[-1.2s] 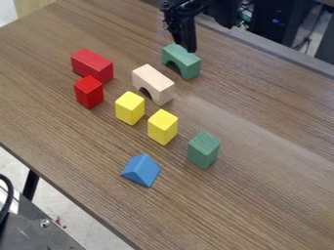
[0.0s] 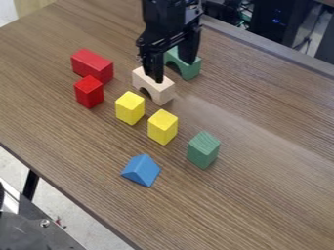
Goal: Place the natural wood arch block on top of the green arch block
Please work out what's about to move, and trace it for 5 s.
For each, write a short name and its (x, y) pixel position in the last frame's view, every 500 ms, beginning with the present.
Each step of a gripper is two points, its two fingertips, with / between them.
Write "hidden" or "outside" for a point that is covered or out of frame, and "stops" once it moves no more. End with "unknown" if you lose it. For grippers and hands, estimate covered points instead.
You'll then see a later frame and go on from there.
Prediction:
natural wood arch block: (153, 84) (153, 84) (153, 84) (153, 84) (155, 78) (157, 71) (164, 54) (174, 38) (179, 35) (181, 38) (181, 43)
black robot gripper: (157, 81)/(188, 63) (149, 88)/(179, 71) (145, 92)/(173, 74) (144, 95)/(170, 76) (148, 90)/(171, 72) (152, 83)/(172, 67) (162, 66)/(179, 51) (172, 49)/(189, 34) (176, 45)/(194, 31) (178, 49)/(195, 35) (179, 53)/(196, 39)

